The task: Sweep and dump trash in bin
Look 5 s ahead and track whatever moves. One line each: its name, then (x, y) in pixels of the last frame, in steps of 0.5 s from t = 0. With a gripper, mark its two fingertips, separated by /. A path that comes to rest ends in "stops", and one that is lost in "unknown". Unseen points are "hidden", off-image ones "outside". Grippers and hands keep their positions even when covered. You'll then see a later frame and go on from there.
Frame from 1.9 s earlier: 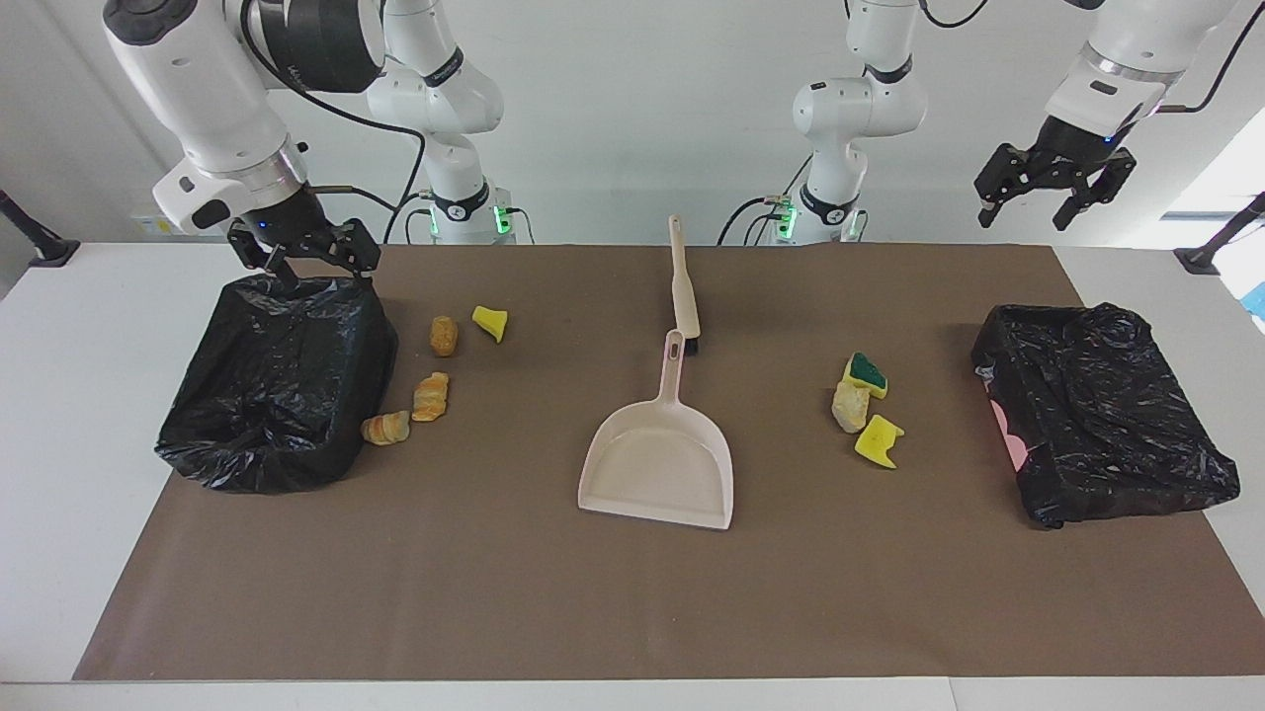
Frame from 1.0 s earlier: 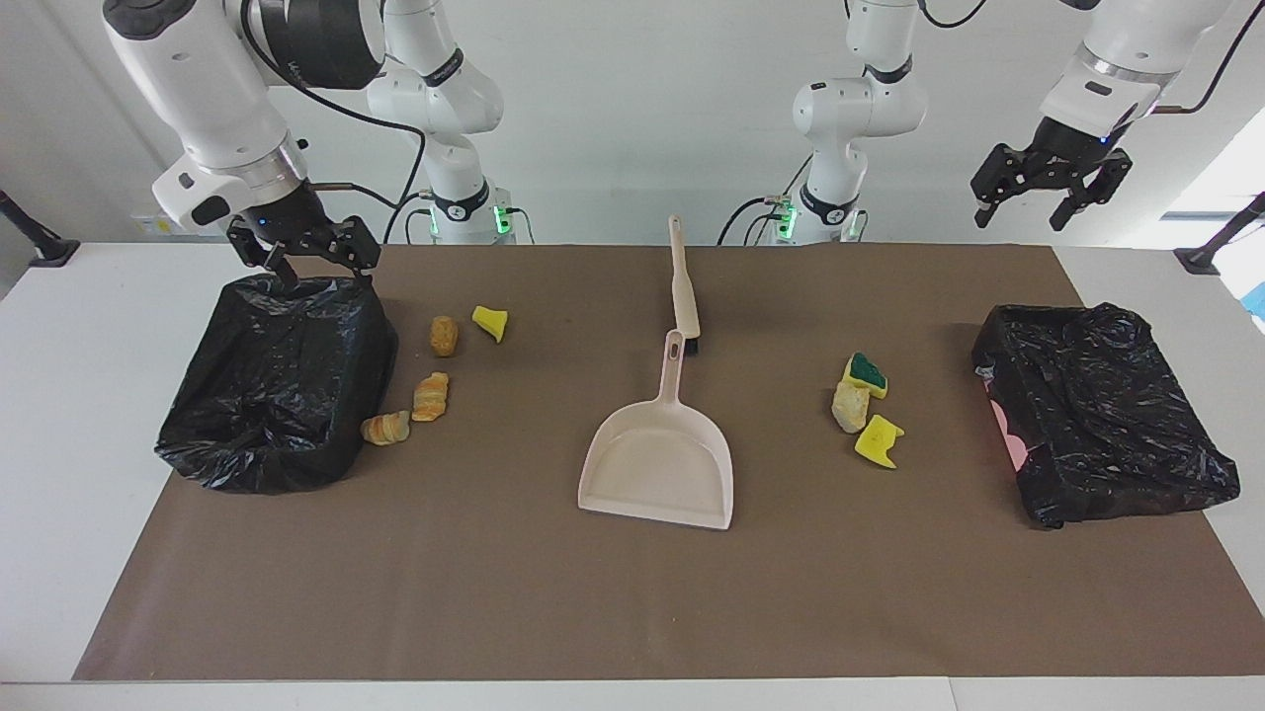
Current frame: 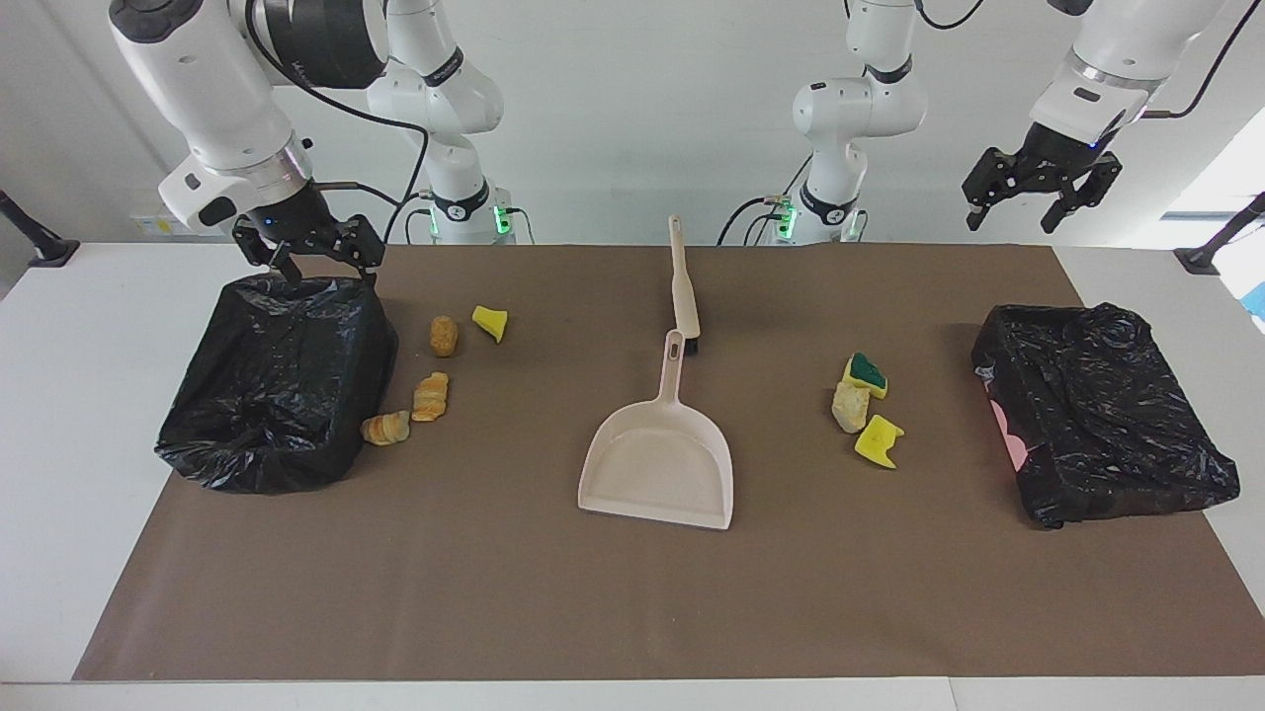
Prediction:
beige dustpan: (658, 452) (658, 452) (658, 452) (658, 452) (658, 452) (658, 452) (653, 451) (644, 453) (610, 462) (579, 464) (557, 446)
robot's left gripper: (978, 225)/(1047, 226) (977, 225)/(1046, 226) (975, 225)/(1044, 227) (969, 226)/(1038, 228) (944, 231)/(1011, 233) (944, 232)/(1011, 234) (944, 232)/(1011, 234) (944, 232)/(1011, 234) (944, 232)/(1011, 234) (860, 260)/(923, 261) (750, 265)/(806, 265)
robot's right gripper: (300, 282)/(369, 283) (318, 279)/(387, 277) (398, 290)/(463, 293) (509, 353)/(571, 353) (613, 372)/(668, 379) (642, 379)/(694, 386) (645, 382)/(683, 388) (653, 385)/(670, 388) (597, 391)/(617, 391) (535, 396)/(554, 390) (485, 401)/(499, 386)

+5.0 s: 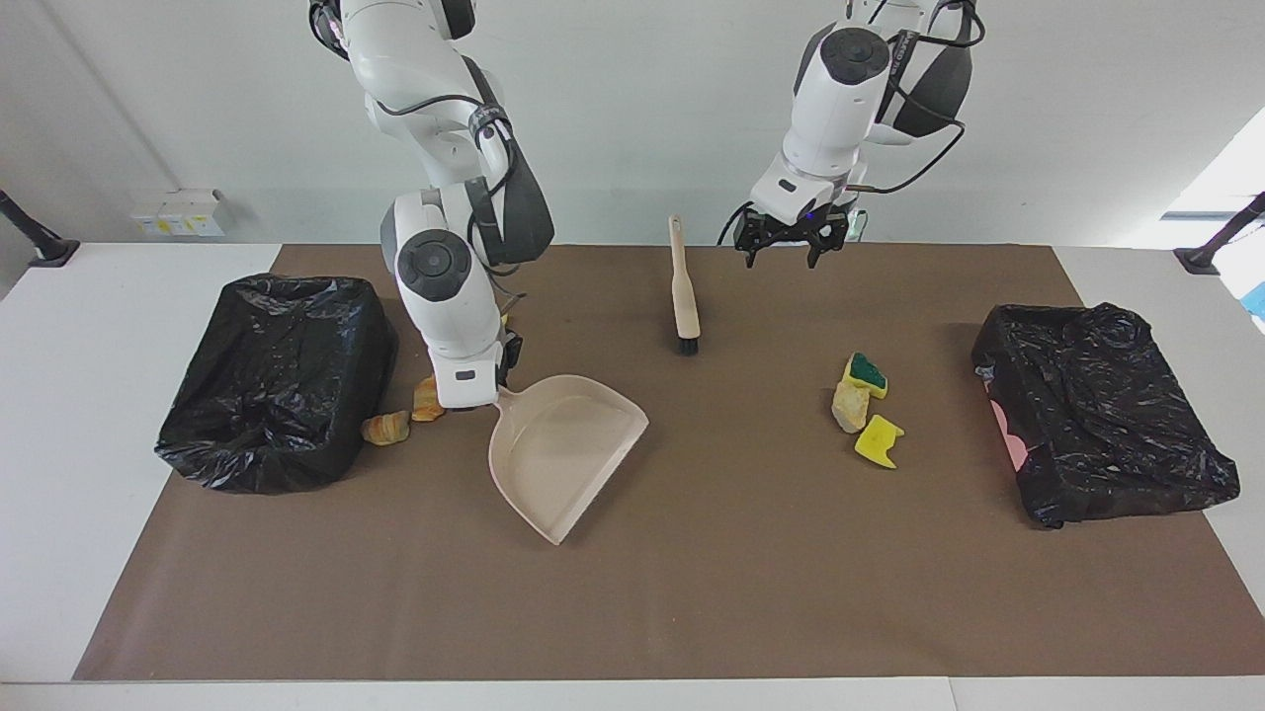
beige dustpan: (557, 446) (557, 408) (572, 383) (582, 383) (577, 390) (571, 391) (575, 389) (622, 366) (642, 362) (646, 361) (653, 361)
beige hand brush with black bristles: (684, 292) (684, 292) (684, 292) (684, 292) (684, 292) (680, 292) (696, 294) (756, 316) (862, 352) (940, 393) (911, 396)
robot's left gripper: (751, 265)/(807, 264) (688, 267)/(739, 263) (663, 267)/(709, 264) (651, 250)/(696, 250) (656, 250)/(690, 250) (667, 253)/(679, 253) (678, 249)/(691, 248) (728, 268)/(741, 265) (838, 298)/(853, 296) (932, 336)/(947, 336) (896, 343)/(911, 344)
robot's right gripper: (486, 401)/(499, 386) (477, 395)/(484, 378) (498, 388)/(497, 371) (513, 381)/(512, 365) (511, 379)/(514, 364) (503, 379)/(506, 364) (505, 378)/(509, 362) (554, 362)/(555, 347) (578, 359)/(579, 344) stops

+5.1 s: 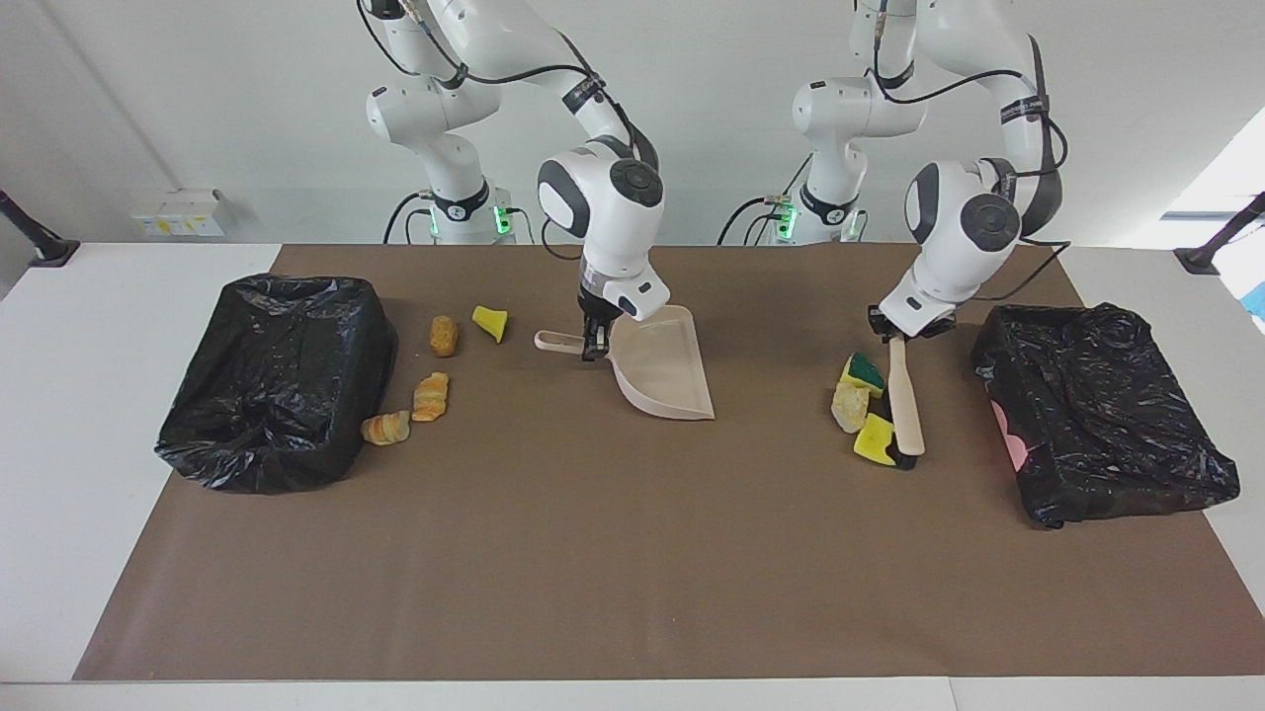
beige hand brush with black bristles: (903, 395) (808, 367) (748, 338) (800, 328) (850, 320) (832, 324) (766, 337) (720, 348) (706, 341) (733, 319) (742, 310)
green and yellow sponge piece: (864, 373) (818, 348) (810, 350) (810, 350) (810, 349) (804, 348) (734, 338) (691, 346) (675, 345) (696, 330) (704, 324)
small croissant with pale underside: (850, 405) (773, 372) (719, 354) (729, 356) (737, 357) (737, 357) (714, 352) (663, 360) (645, 361) stops
yellow sponge piece: (876, 440) (778, 407) (710, 380) (715, 386) (719, 391) (719, 391) (715, 393) (685, 390) (668, 386) stops
robot's left gripper: (887, 341)/(901, 341) (808, 316)/(822, 318) (741, 289)/(754, 292) (754, 263)/(768, 263) (816, 269)/(828, 265) (791, 278)/(802, 273) (735, 290)/(747, 288) (700, 302)/(713, 302) (689, 295)/(702, 296) (729, 260)/(743, 261) (731, 255)/(745, 256)

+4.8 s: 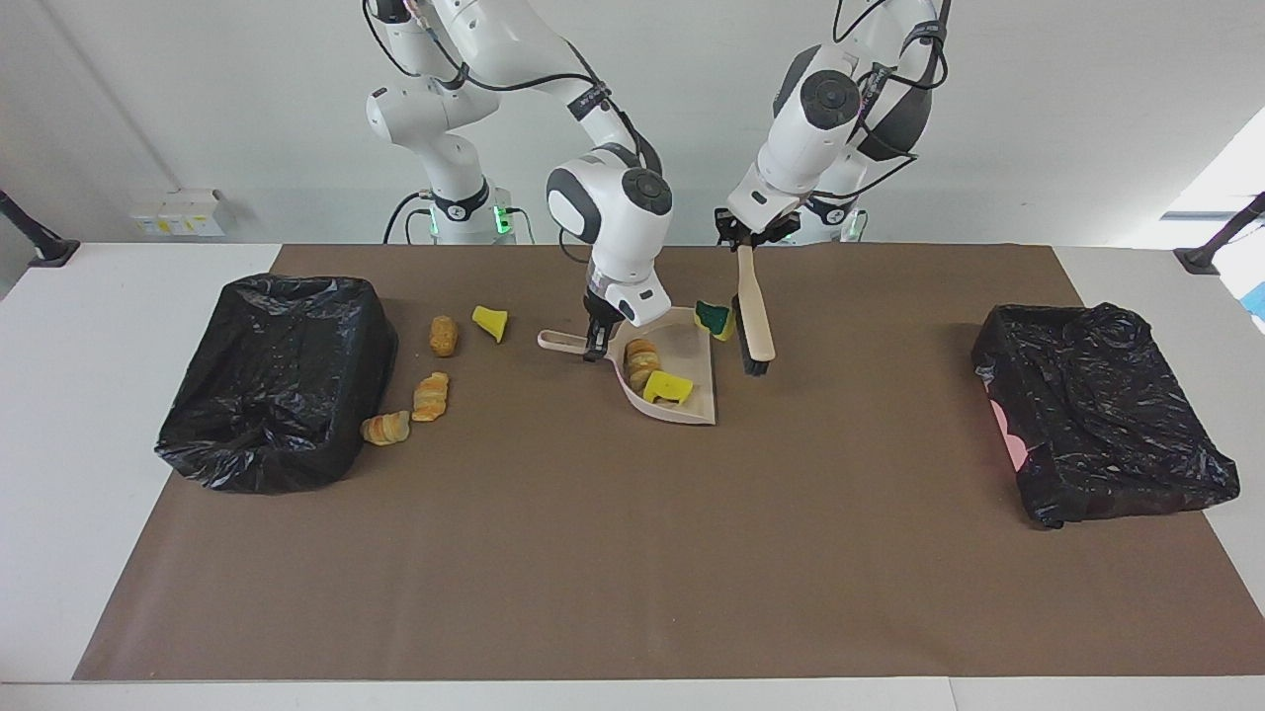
beige dustpan: (654, 363) (654, 363) (654, 363) (654, 361) (654, 362) (616, 368) (543, 370) (452, 368) (357, 367) (270, 364) (232, 335)
beige hand brush with black bristles: (753, 306) (730, 315) (714, 309) (710, 289) (720, 279) (737, 285) (717, 301) (682, 306) (662, 303) stops
green and yellow sponge piece: (714, 320) (693, 328) (680, 326) (674, 326) (667, 341) (630, 345) (560, 344) (476, 340) (389, 338) (302, 336) (268, 311)
small croissant with pale underside: (642, 361) (642, 361) (642, 361) (642, 359) (642, 360) (605, 367) (531, 371) (443, 369) (350, 365) (259, 357) (224, 327)
yellow sponge piece: (668, 387) (668, 387) (668, 386) (668, 385) (669, 386) (632, 395) (559, 402) (467, 402) (368, 401) (268, 395) (239, 365)
robot's left gripper: (734, 249)/(748, 249) (719, 267)/(733, 267) (691, 259)/(704, 259) (698, 233)/(712, 234) (701, 225)/(714, 225) (723, 227)/(736, 226) (705, 247)/(718, 247) (655, 258)/(668, 258) (649, 258)/(662, 259) (651, 262)/(669, 262) (664, 283)/(709, 278)
robot's right gripper: (590, 360)/(592, 347) (589, 360)/(591, 347) (588, 362)/(590, 348) (588, 362)/(589, 348) (588, 362)/(590, 348) (557, 374)/(558, 359) (469, 381)/(470, 364) (371, 381)/(375, 362) (270, 364)/(277, 345) (166, 347)/(178, 330) (133, 312)/(143, 295)

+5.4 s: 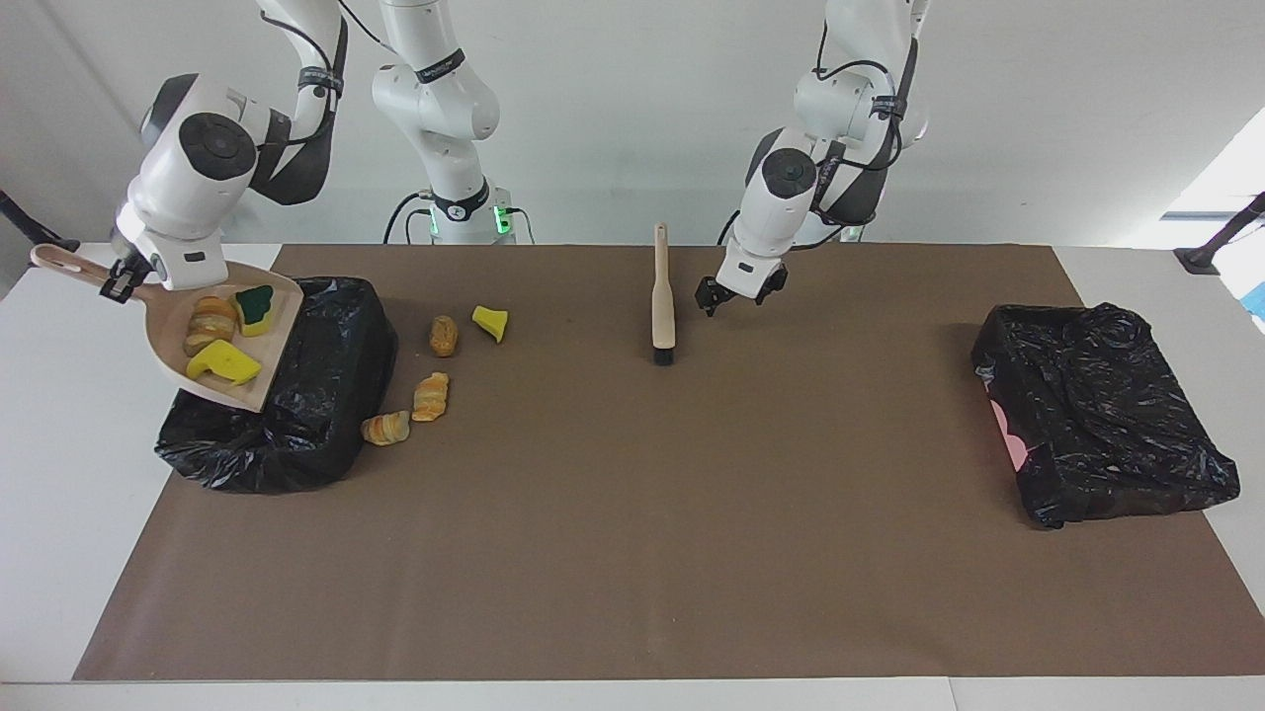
beige dustpan: (212, 330) (206, 314) (196, 302) (262, 314) (346, 331) (432, 354) (511, 381) (579, 402) (643, 422) (662, 448) (662, 448)
green and yellow sponge piece: (255, 308) (320, 310) (326, 308) hidden hidden (326, 308) stops
small croissant with pale underside: (212, 324) (311, 338) (324, 344) hidden hidden (324, 344) stops
yellow sponge piece: (223, 361) (298, 392) stops
robot's left gripper: (713, 315)/(757, 304) (773, 340)/(818, 326) (857, 340)/(905, 331) (916, 307)/(972, 299) (945, 275)/(1008, 269) (974, 250)/(1042, 244) (980, 232)/(1048, 227) (975, 230)/(1041, 228) (984, 235)/(1051, 233) stops
robot's right gripper: (109, 296)/(120, 280) (114, 268)/(126, 253) (98, 250)/(112, 236) (156, 274)/(170, 261) (252, 293)/(265, 279) (353, 317)/(367, 305) (454, 333)/(469, 323) (549, 334)/(567, 329) (630, 357)/(649, 357) (655, 383)/(673, 384) (640, 356)/(689, 359)

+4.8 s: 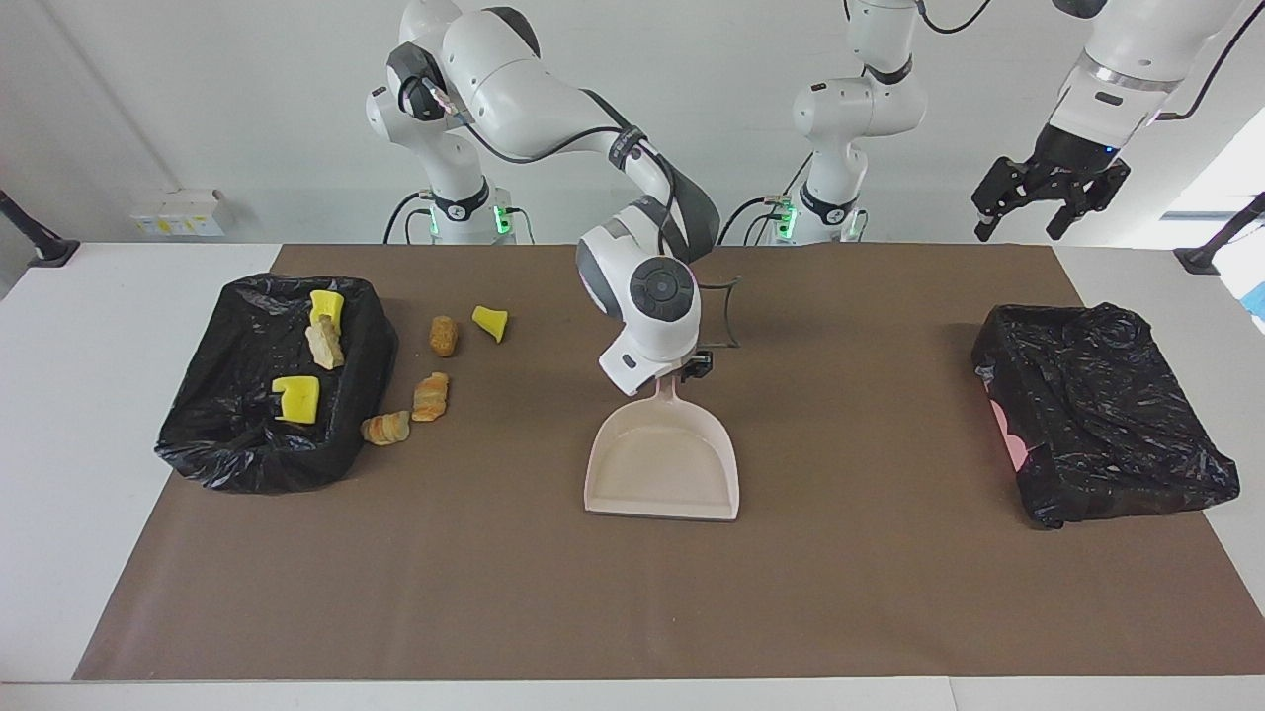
beige hand brush with black bristles: hidden (662, 302) (662, 302) (662, 302) (662, 302) (659, 302) (635, 297) (558, 303) (490, 309) (432, 322) (410, 359)
robot's left gripper: (987, 236)/(1053, 233) (989, 239)/(1056, 236) (987, 239)/(1055, 237) (985, 239)/(1053, 238) (976, 241)/(1044, 240) (976, 240)/(1043, 239) (952, 242)/(1021, 244) (927, 253)/(995, 257) (813, 304)/(877, 311) (722, 340)/(780, 347) (648, 345)/(701, 353)
robot's right gripper: (649, 376)/(681, 378) (641, 327)/(694, 329) (655, 292)/(703, 292) (643, 270)/(688, 273) (646, 264)/(685, 266) (657, 263)/(670, 264) (638, 253)/(650, 255) (564, 251)/(577, 253) (506, 255)/(519, 260) (450, 265)/(464, 270) (408, 309)/(422, 313)

